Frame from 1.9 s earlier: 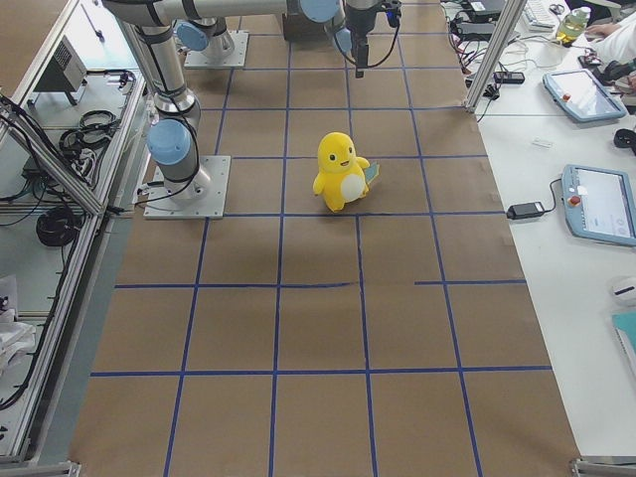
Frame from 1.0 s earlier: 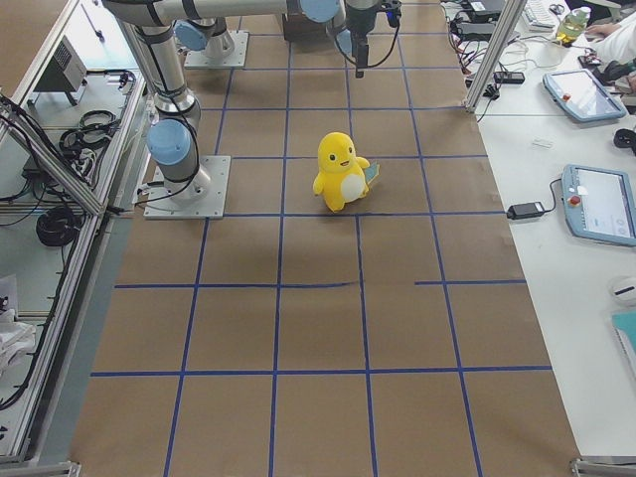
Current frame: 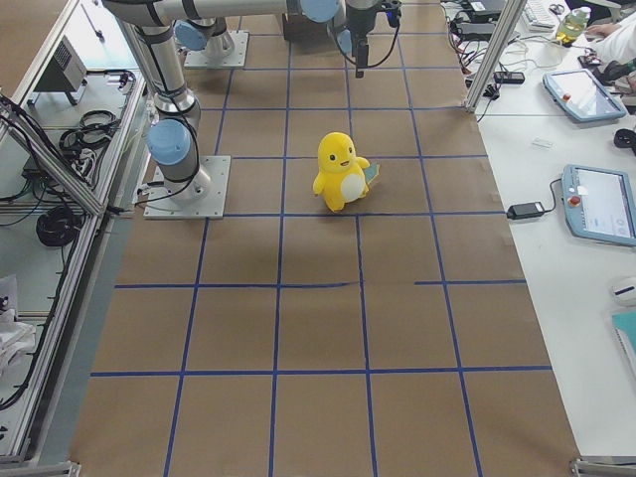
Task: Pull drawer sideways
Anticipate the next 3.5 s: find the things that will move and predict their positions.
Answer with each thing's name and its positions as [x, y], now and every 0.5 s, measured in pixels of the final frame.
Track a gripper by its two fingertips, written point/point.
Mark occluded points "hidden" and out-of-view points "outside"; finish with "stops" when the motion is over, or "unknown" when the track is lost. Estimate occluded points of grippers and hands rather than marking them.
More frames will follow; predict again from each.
robot's left gripper: [331, 15]/[331, 20] [331, 19]/[331, 23] [331, 19]/[331, 23] [331, 14]/[332, 26] [331, 4]/[331, 28] outside/[336, 11] outside outside

